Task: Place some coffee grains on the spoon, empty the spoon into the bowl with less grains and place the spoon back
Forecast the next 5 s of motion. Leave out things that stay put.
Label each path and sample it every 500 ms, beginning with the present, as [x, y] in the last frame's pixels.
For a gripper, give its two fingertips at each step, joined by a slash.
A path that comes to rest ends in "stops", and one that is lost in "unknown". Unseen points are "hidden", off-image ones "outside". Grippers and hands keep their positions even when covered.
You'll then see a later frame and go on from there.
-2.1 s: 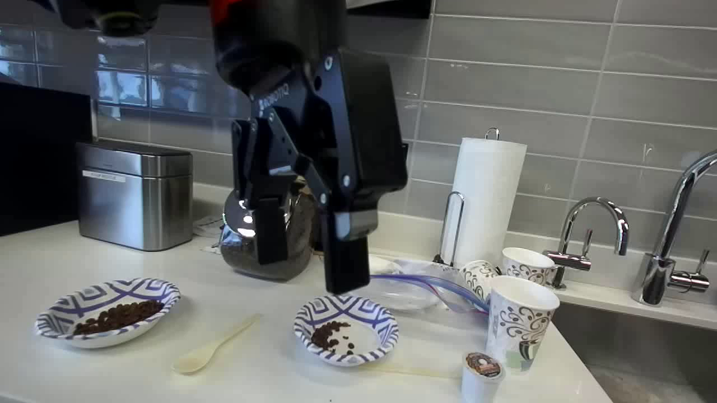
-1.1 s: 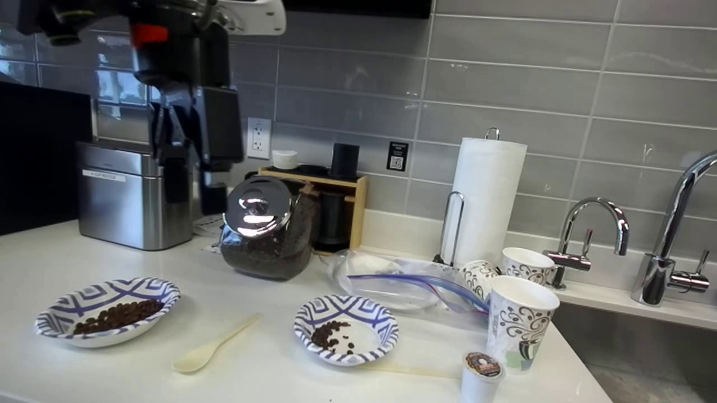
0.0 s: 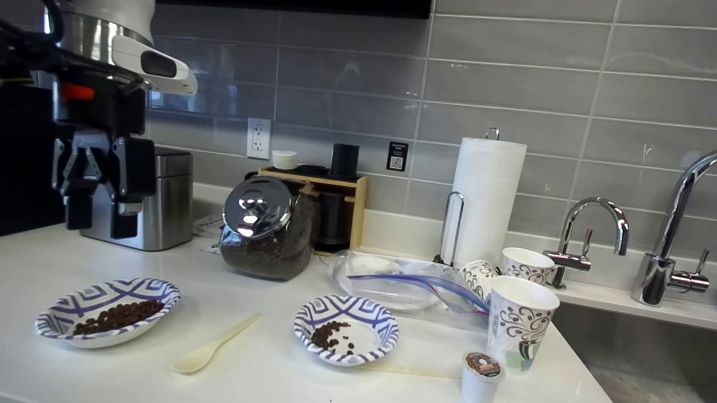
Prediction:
gripper: [126, 238]/[82, 230] [117, 248]/[74, 239] [110, 276]/[70, 261] [123, 294]/[84, 278] [132, 312]/[94, 295] [145, 316]/[110, 299] [147, 319]/[116, 303] [139, 314]/[128, 308] [137, 311]/[133, 310] [133, 307]/[130, 306] [137, 286]/[134, 284]

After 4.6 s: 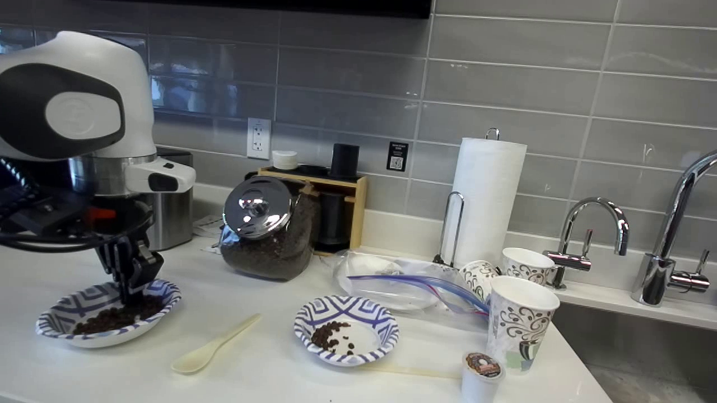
gripper: [134, 304]/[131, 302] [134, 283]/[131, 281] [129, 285]/[125, 283] [149, 326]/[144, 325] [152, 337]/[147, 335] [179, 349]/[174, 347] [192, 354]/[187, 352] [199, 354]/[194, 352] [202, 352]/[197, 350] [201, 353]/[196, 351] [203, 357]/[191, 351]

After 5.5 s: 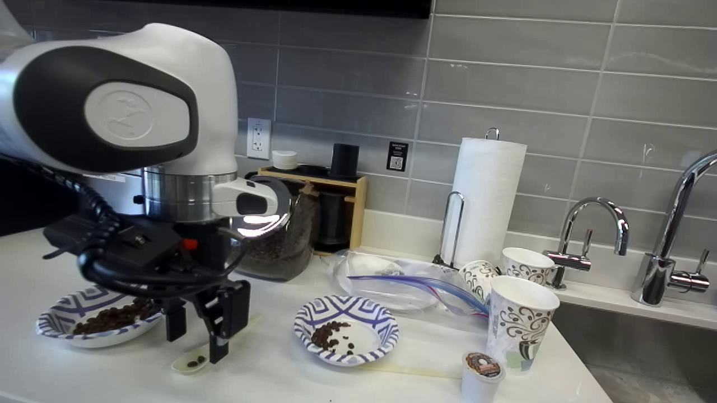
cream plastic spoon: [213, 346] [213, 346] [213, 346] [213, 346] [213, 346] [213, 346] [213, 346] [213, 346] [211, 345] [212, 342] [217, 330]
pair of coffee beans: [196, 362] [196, 362] [196, 362] [196, 362] [196, 362] [196, 362] [196, 362] [195, 361] [192, 359] [191, 357] [197, 343]
gripper: [218, 357]/[178, 340] [234, 347]/[184, 326] [236, 346]/[187, 324] [254, 337]/[209, 315] [257, 339]/[215, 319] [251, 342]/[215, 325] [244, 344]/[214, 329] [240, 344]/[215, 332] [231, 342]/[224, 339] [227, 343]/[221, 339] [236, 329]/[229, 326]

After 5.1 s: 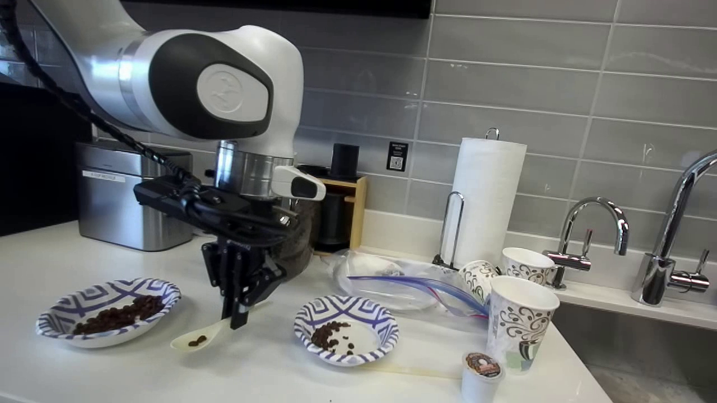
cream plastic spoon: [217, 328] [225, 310] [247, 306] [289, 296] [326, 283] [356, 273] [386, 263] [400, 255] [405, 246] [398, 241] [383, 238]
pair of coffee beans: [197, 341] [207, 324] [228, 320] [270, 308] hidden hidden hidden hidden hidden [371, 274] [358, 272]
gripper: [238, 327]/[232, 323] [248, 310]/[241, 307] [261, 306]/[254, 302] [315, 300]/[308, 296] [348, 277]/[342, 273] [376, 264]/[371, 260] [405, 264]/[399, 260] [431, 255]/[424, 251] [415, 245]/[409, 241] [410, 243]/[404, 238] [387, 236]/[382, 233]

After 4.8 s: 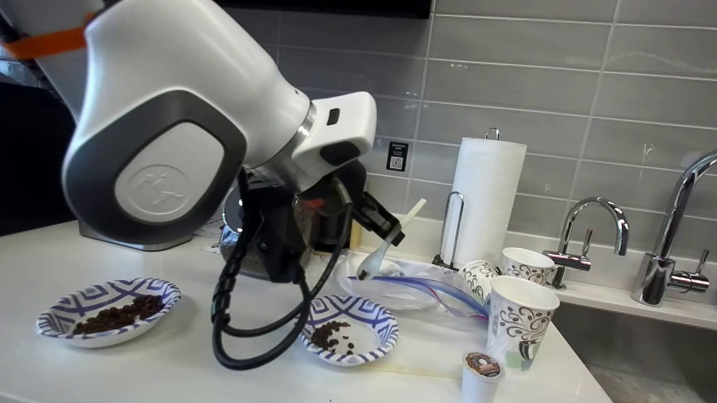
cream plastic spoon: [388, 242] [377, 232] [380, 226] [384, 220] [373, 237] [350, 266] [314, 296] [270, 264] [234, 276] [211, 303] [193, 334]
pair of coffee beans: [362, 274] [352, 268] [356, 303] [361, 340] [363, 353] stops
gripper: [395, 240]/[390, 236] [383, 230]/[378, 227] [387, 224]/[382, 221] [391, 215]/[387, 212] [380, 236]/[375, 232] [361, 269]/[356, 263] [330, 301]/[325, 295] [287, 264]/[281, 260] [252, 274]/[245, 271] [229, 303]/[221, 300] [212, 333]/[203, 330]

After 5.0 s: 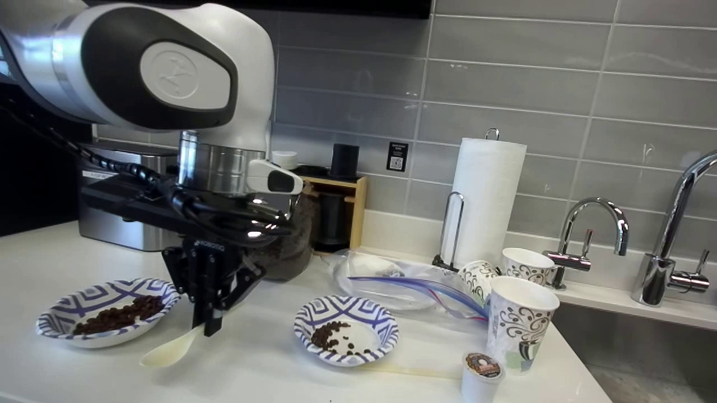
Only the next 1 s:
cream plastic spoon: [193, 334] [202, 351] [204, 362]
gripper: [212, 333]/[203, 330] [220, 349]/[212, 346] [227, 357]/[206, 349]

